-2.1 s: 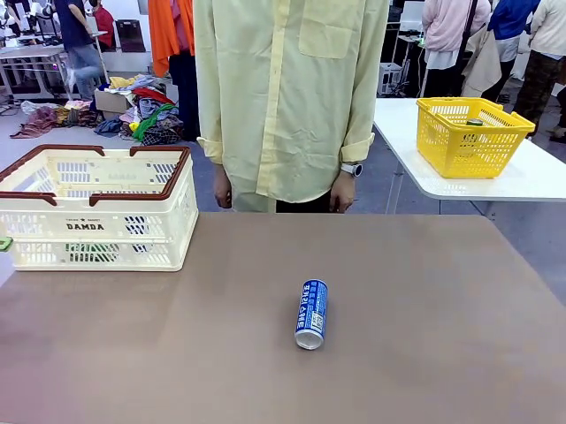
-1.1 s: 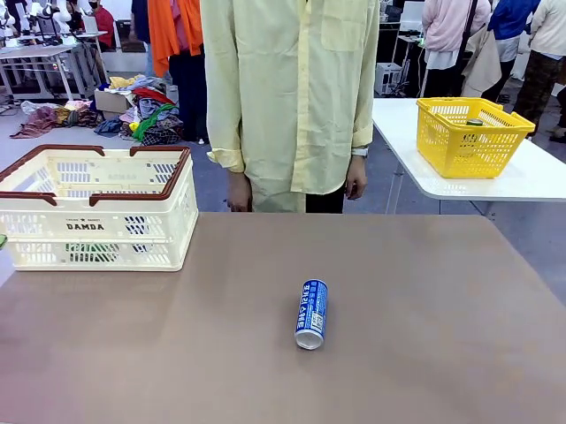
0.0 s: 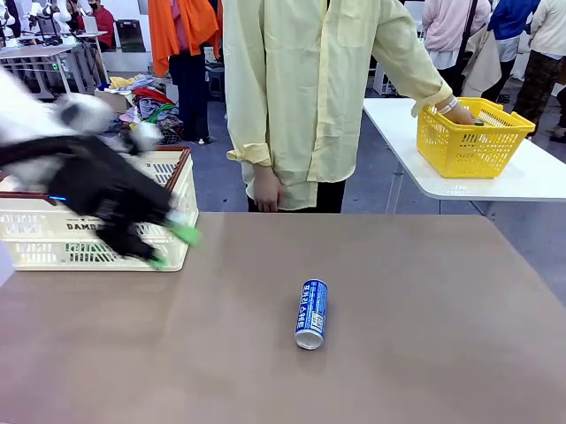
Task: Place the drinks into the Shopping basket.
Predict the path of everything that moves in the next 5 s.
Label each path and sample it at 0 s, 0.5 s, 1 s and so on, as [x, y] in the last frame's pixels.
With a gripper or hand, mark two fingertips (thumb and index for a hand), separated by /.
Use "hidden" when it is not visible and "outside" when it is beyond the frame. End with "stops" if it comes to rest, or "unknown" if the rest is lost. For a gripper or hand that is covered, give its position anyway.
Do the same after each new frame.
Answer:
green drink can: [473, 141] [474, 90] [446, 182] [417, 273] [406, 311] stops
hand on the left: [281, 204]/[274, 213] outside outside outside outside [240, 199]/[236, 203] outside outside outside outside outside
hand on the right: [467, 126]/[478, 125] [471, 87]/[481, 72] [430, 182]/[441, 180] [390, 278]/[402, 288] [374, 298]/[394, 322] [356, 236]/[370, 250] [342, 206]/[348, 210] [340, 212]/[347, 216] [349, 214]/[356, 219] [344, 209]/[350, 213] [334, 204]/[340, 208]
robot's left gripper: [181, 237]/[156, 261] [314, 279]/[270, 277] [308, 270]/[263, 271] [301, 259]/[257, 262] [148, 197]/[128, 223] outside [129, 229]/[113, 251] [295, 255]/[249, 261] [318, 293]/[274, 290] [330, 302]/[289, 299] [329, 317]/[289, 311]

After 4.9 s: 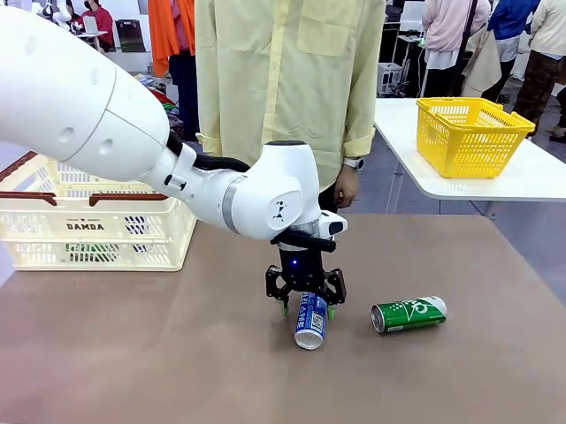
blue drink can: [311, 314] [309, 314] [307, 312] [255, 214] [129, 100] [89, 125] [90, 130] [129, 150] [147, 172] [150, 181] [151, 185]
robot's left gripper: [330, 316]/[289, 311] [324, 321]/[295, 315] [321, 319]/[297, 314] [285, 232]/[258, 232] [138, 103]/[111, 109] [103, 140]/[78, 148] [108, 136]/[83, 143] [147, 158]/[126, 162] [161, 181]/[141, 183] [163, 187]/[143, 189] [166, 192]/[146, 194]

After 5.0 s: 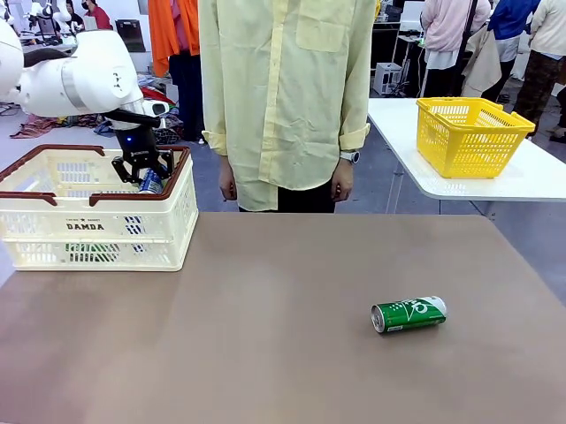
blue drink can: [151, 185] [151, 190] [152, 222] stops
hand on the left: [236, 196]/[233, 201] [236, 196]/[233, 201] [237, 197]/[233, 202] [232, 193]/[227, 199] [230, 194]/[225, 200] [227, 194]/[222, 202] [226, 192]/[221, 199] [224, 190]/[220, 196] [227, 185]/[224, 190] [227, 182]/[225, 185] [230, 186]/[227, 189]
hand on the right: [333, 198]/[337, 201] [333, 198]/[338, 201] [336, 193]/[341, 197] [336, 193]/[341, 197] [336, 195]/[341, 199] [335, 197]/[341, 201] [336, 195]/[341, 199] [338, 194]/[342, 198] [335, 190]/[339, 194] [337, 183]/[341, 187] [333, 189]/[338, 192]
robot's left gripper: [166, 192]/[146, 194] [165, 196]/[145, 198] [169, 186]/[135, 190] [162, 168]/[128, 173] [104, 104]/[75, 122] outside outside/[9, 173] outside stops

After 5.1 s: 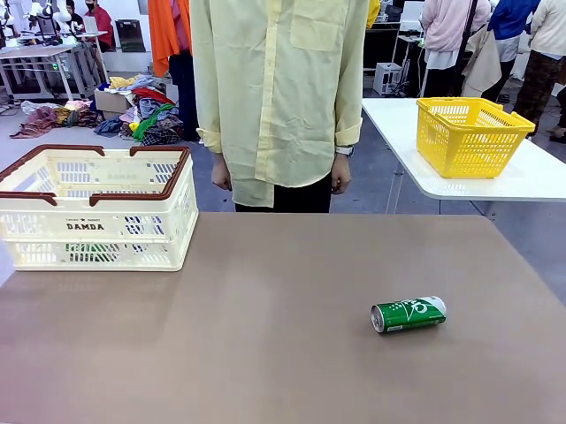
robot's right gripper: outside [546, 241]/[518, 214] [461, 259]/[421, 263] [456, 270]/[413, 279] [451, 270]/[410, 280] [413, 264]/[403, 291] [386, 266]/[401, 301] [394, 268]/[408, 302] [403, 287]/[415, 319] [402, 301]/[414, 332] [403, 316]/[412, 335]

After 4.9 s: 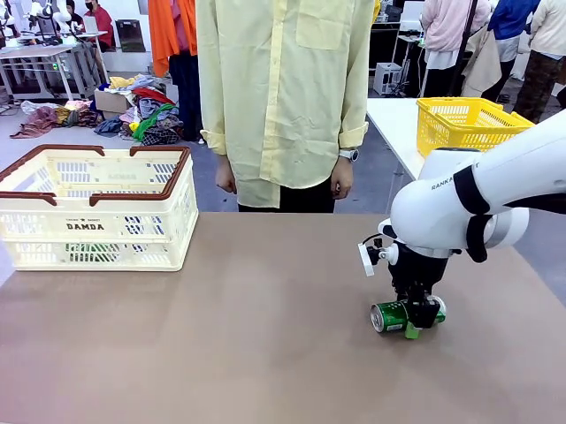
green drink can: [409, 314] [413, 315] [410, 296] [325, 258] [276, 281] [277, 283] [259, 294] [235, 301] [238, 305] [242, 306] [247, 305]
hand on the left: [236, 191]/[232, 193] [233, 186]/[228, 189] [227, 178]/[224, 181] [228, 177]/[225, 180] [233, 183]/[229, 186] [233, 184]/[229, 188] [232, 185]/[228, 189] [230, 187]/[226, 190] [228, 187]/[224, 190] [226, 185]/[222, 189] outside
hand on the right: [333, 194]/[336, 199] [330, 194]/[333, 199] [331, 190]/[335, 193] outside outside outside outside [301, 124]/[301, 140] outside outside outside
robot's right gripper: [402, 312]/[412, 334] [407, 326]/[413, 339] [405, 311]/[407, 322] [318, 275]/[311, 284] [270, 298]/[261, 310] [273, 295]/[264, 307] [268, 308]/[251, 312] [236, 317]/[217, 319] [245, 317]/[224, 320] [258, 312]/[218, 316] [266, 296]/[224, 300]

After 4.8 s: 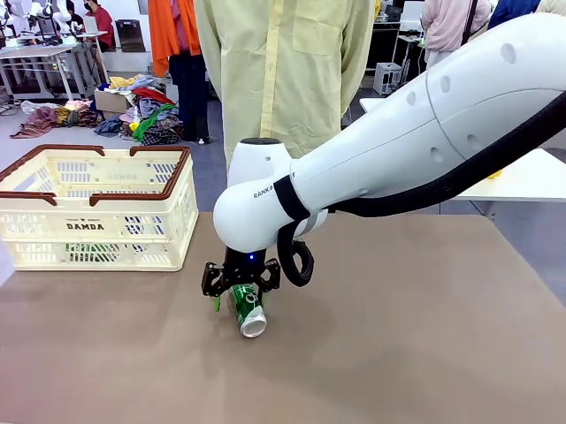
robot's left gripper: outside outside outside outside outside outside outside [196, 170]/[147, 185] [240, 229]/[195, 219] [236, 231]/[191, 223] [271, 244]/[228, 250]
robot's right gripper: [260, 306]/[218, 310] [278, 278]/[236, 284] [335, 245]/[290, 237] [464, 228]/[439, 189] [535, 241]/[538, 188] [539, 253]/[544, 202] stops

